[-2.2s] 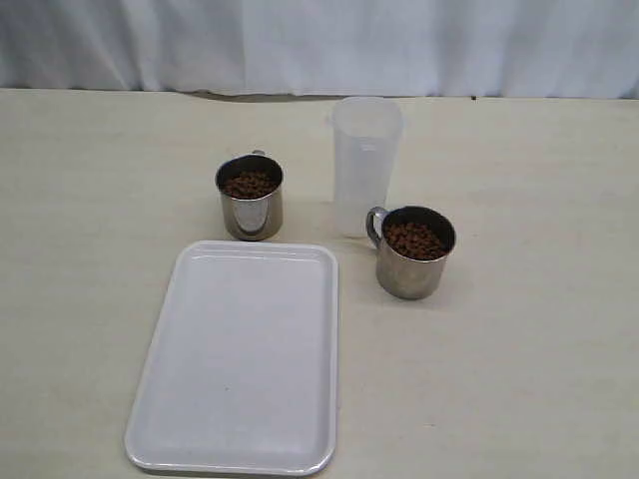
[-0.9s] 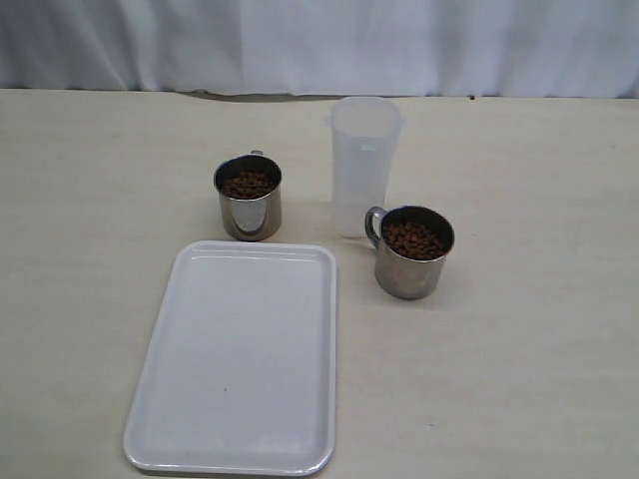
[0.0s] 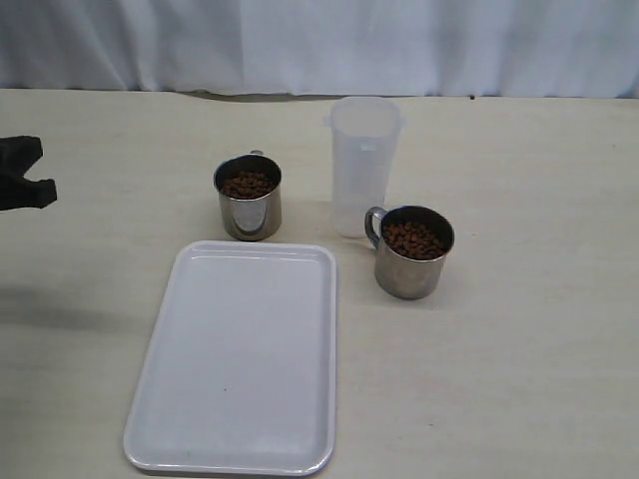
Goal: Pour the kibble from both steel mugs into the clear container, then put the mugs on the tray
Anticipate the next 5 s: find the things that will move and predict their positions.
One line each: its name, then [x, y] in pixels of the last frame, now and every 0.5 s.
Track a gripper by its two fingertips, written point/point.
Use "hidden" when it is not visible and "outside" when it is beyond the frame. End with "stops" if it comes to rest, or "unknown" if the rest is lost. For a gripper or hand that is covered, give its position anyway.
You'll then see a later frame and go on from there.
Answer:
steel mug: [250, 197] [250, 197] [250, 197] [250, 197] [250, 197] [250, 197] [250, 197] [249, 194] [235, 183] [215, 99] [244, 43]
robot's left gripper: [37, 144]/[37, 144] [110, 201]/[110, 201] [131, 192]/[144, 211] [166, 184]/[187, 219] [201, 180]/[225, 220] [216, 180]/[239, 217] [251, 186]/[274, 222] [252, 172]/[276, 207] [254, 174]/[275, 202] [212, 64]/[236, 92] [255, 25]/[286, 63]

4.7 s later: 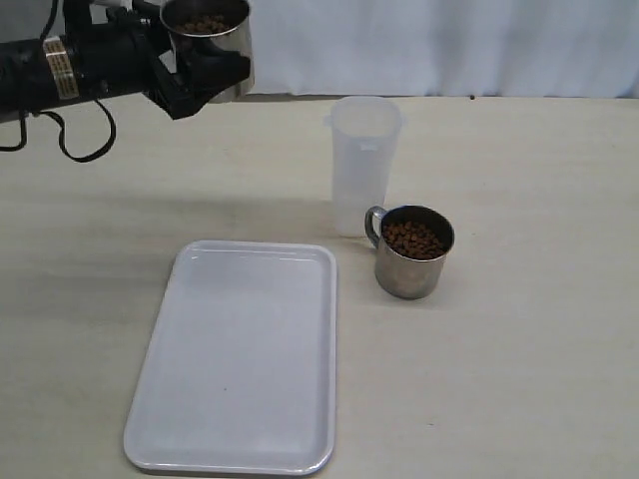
steel mug: [209, 48] [268, 40] [304, 32] [314, 33] [305, 47] [310, 47] [309, 49] [311, 50] [318, 50] [326, 51] [336, 53]
robot's left gripper: [224, 25]/[251, 58] [267, 26]/[300, 66] [301, 16]/[331, 65] [319, 4]/[346, 62] [304, 20]/[324, 79] [316, 15]/[333, 75] [307, 22]/[319, 81] [321, 25]/[328, 86] [322, 18]/[325, 80] [328, 27]/[328, 87] [328, 20]/[325, 81]

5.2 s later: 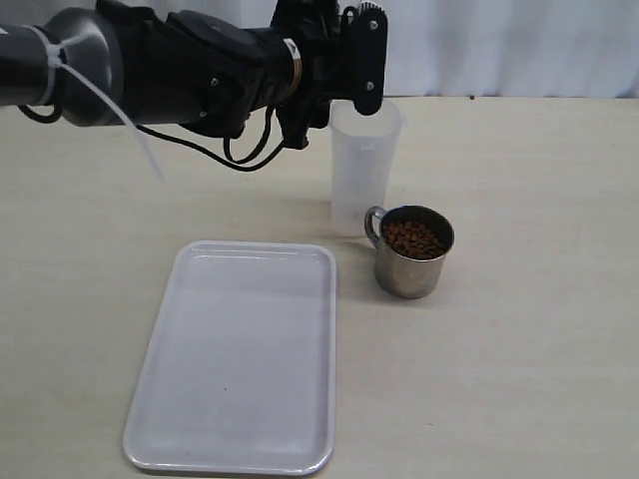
robot's left gripper: [337, 21]/[332, 81] [342, 20]/[334, 81] [343, 19]/[331, 80] [344, 20]/[330, 79] [345, 20]/[329, 79] [346, 20]/[327, 78] [348, 21]/[326, 77] [349, 21]/[325, 77] [352, 23]/[327, 78] [354, 24]/[326, 77] [357, 26]/[327, 77]

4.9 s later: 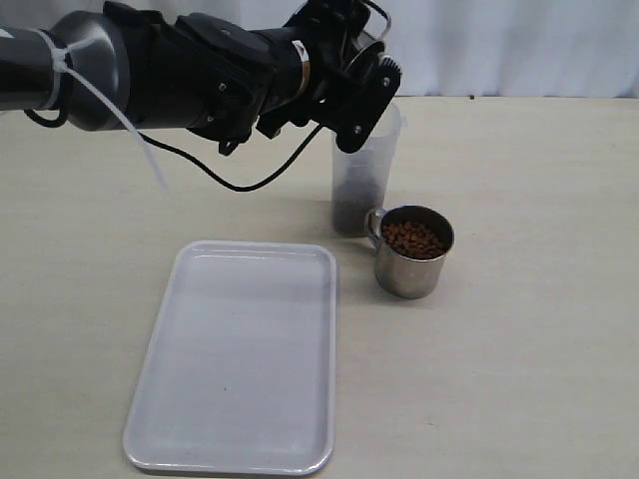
steel mug: [352, 56] [353, 56] [356, 58] [357, 58] [358, 58] [362, 51] [371, 42] [383, 47] [386, 33] [401, 25] [401, 27]
robot's left gripper: [356, 25]/[327, 77] [360, 27]/[329, 78] [368, 32]/[334, 81] [369, 33]/[333, 79] [374, 37]/[335, 80] [375, 38]/[334, 79] [392, 17]/[350, 62] [410, 27]/[359, 60] [412, 30]/[356, 47] [440, 11]/[378, 19] [435, 9]/[374, 19]

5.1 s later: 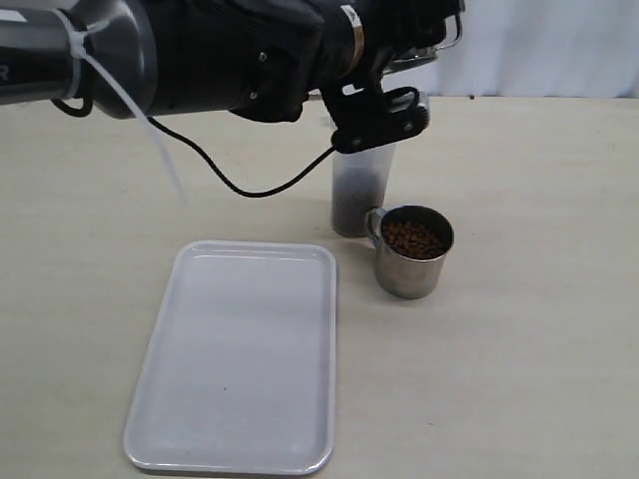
steel mug: [401, 28] [336, 17] [208, 34] [162, 133] [132, 207] [126, 242] [118, 249] [116, 249] [125, 256] stops
robot's left gripper: [431, 10]/[372, 33] outside/[353, 13] outside/[242, 46] [138, 132]/[183, 161] [120, 201]/[158, 220] [127, 225]/[160, 251] [121, 229]/[159, 261] [106, 221]/[144, 256] [92, 187]/[132, 228] [109, 98]/[114, 106] outside

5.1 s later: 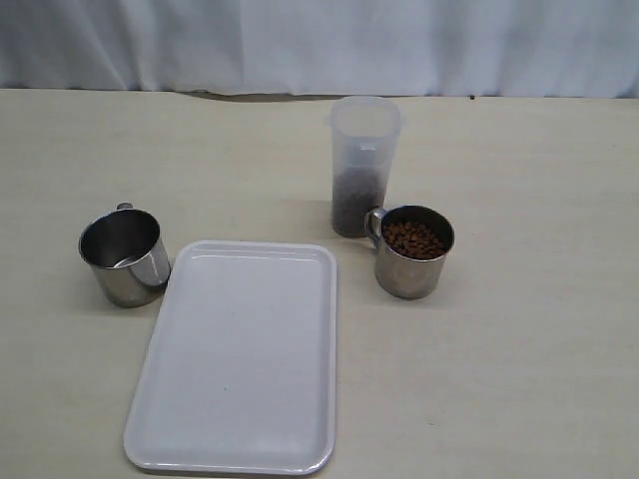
robot's right gripper: outside outside outside outside outside outside [556, 314]/[561, 314] [556, 281]/[561, 280] [519, 281]/[524, 279] [474, 290]/[485, 284] [450, 291]/[495, 262]

